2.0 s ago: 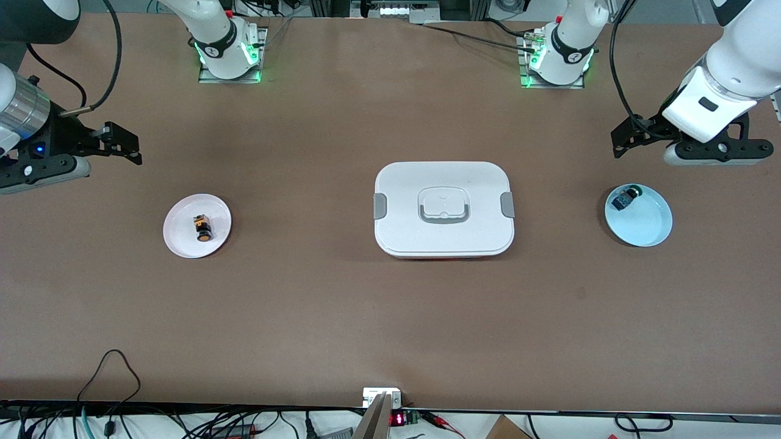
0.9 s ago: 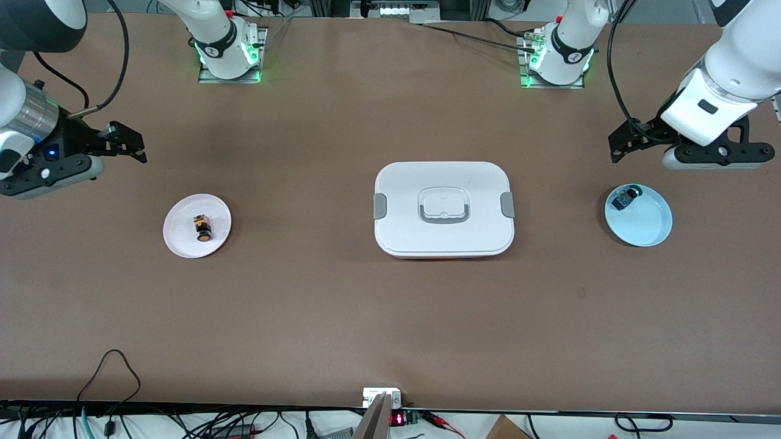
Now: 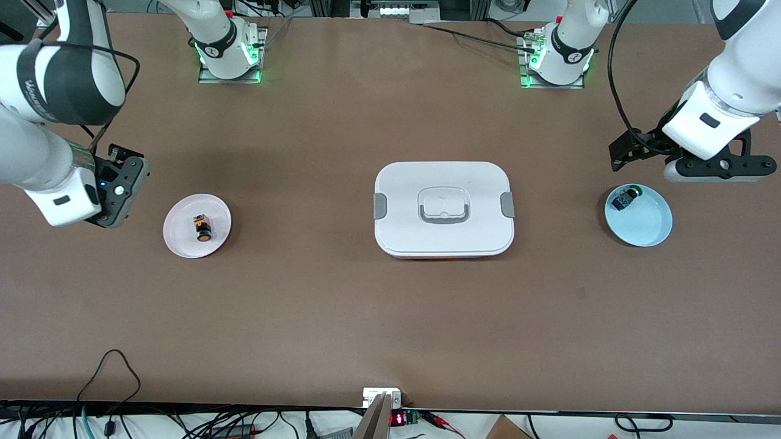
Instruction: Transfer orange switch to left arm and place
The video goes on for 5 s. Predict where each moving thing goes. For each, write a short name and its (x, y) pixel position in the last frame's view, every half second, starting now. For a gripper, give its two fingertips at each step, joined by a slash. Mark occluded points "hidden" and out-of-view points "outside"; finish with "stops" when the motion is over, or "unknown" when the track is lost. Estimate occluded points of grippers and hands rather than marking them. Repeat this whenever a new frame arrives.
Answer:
robot's right gripper: (121, 213)/(142, 175) (156, 234)/(160, 196) (181, 246)/(176, 213) (198, 247)/(190, 218) (202, 242)/(194, 214) (198, 242)/(191, 213) (202, 242)/(195, 213) (204, 242)/(197, 214) (205, 241)/(199, 215) (205, 240)/(200, 218) (214, 241)/(208, 220)

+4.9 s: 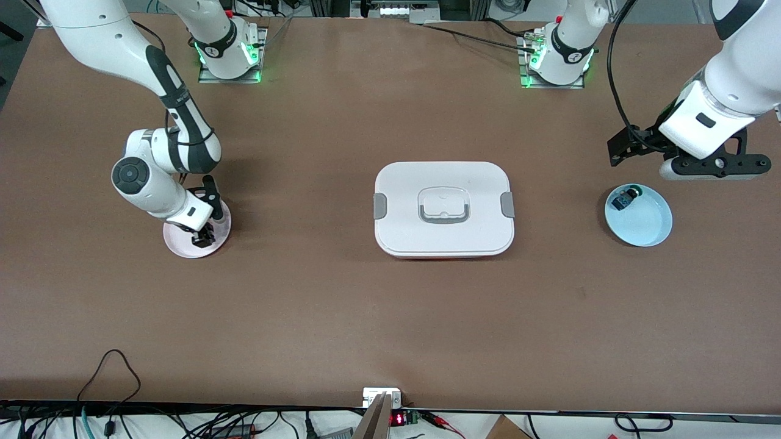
orange and black switch: (203, 228) (223, 231) (258, 219) (318, 198) (370, 190) (417, 181) (440, 172) stops
robot's left gripper: (613, 162)/(662, 161) (613, 162)/(662, 161) (612, 159)/(661, 158) (571, 137)/(612, 140) (536, 132)/(566, 138) (501, 135)/(517, 141) (473, 169)/(476, 162) (446, 167)/(445, 153) (435, 165)/(435, 157) stops
robot's right gripper: (209, 241)/(203, 219) (228, 240)/(222, 216) (256, 233)/(253, 203) (326, 212)/(324, 180) (376, 204)/(375, 170) (428, 196)/(433, 161) (445, 187)/(451, 153) stops

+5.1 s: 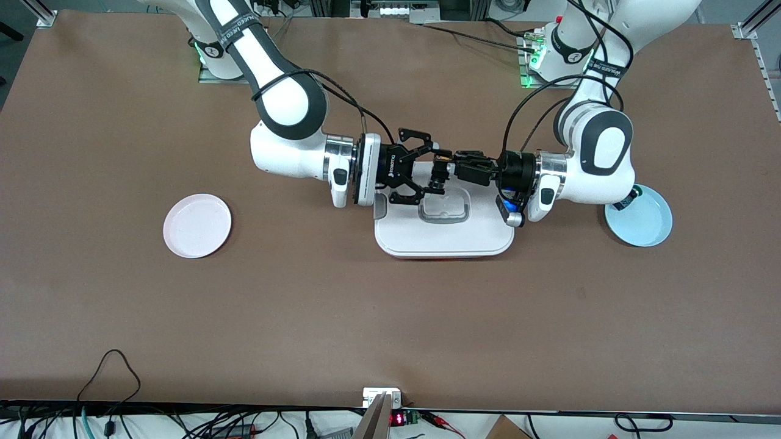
orange and black switch: (439, 173) (439, 172) (470, 173) (526, 185) (601, 219) (630, 227) (656, 233) (651, 225) (646, 221) stops
robot's left gripper: (434, 164)/(434, 159) (435, 163)/(435, 159) (461, 161)/(468, 162) (521, 173)/(530, 180) (607, 202)/(615, 213) (667, 233)/(671, 246) (662, 228)/(663, 240) (655, 222)/(657, 233) (649, 217)/(651, 227) (645, 214)/(648, 227) (648, 205)/(653, 232)
robot's right gripper: (443, 191)/(450, 155) (431, 204)/(440, 159) (362, 225)/(362, 178) (272, 219)/(264, 175) (208, 207)/(208, 163) (136, 172)/(165, 134) (97, 150)/(143, 124) (75, 176)/(128, 153) (95, 167)/(145, 157) (105, 175)/(153, 166) (94, 173)/(143, 165)

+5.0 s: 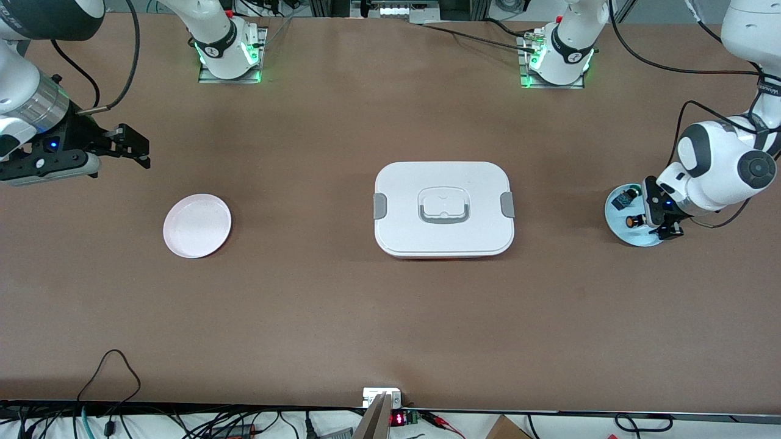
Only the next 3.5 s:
robot's left gripper: (647, 206)/(651, 231) (670, 186)/(677, 220) (657, 159)/(679, 193) (629, 149)/(671, 169) (637, 178)/(685, 184) (634, 180)/(681, 179) stops

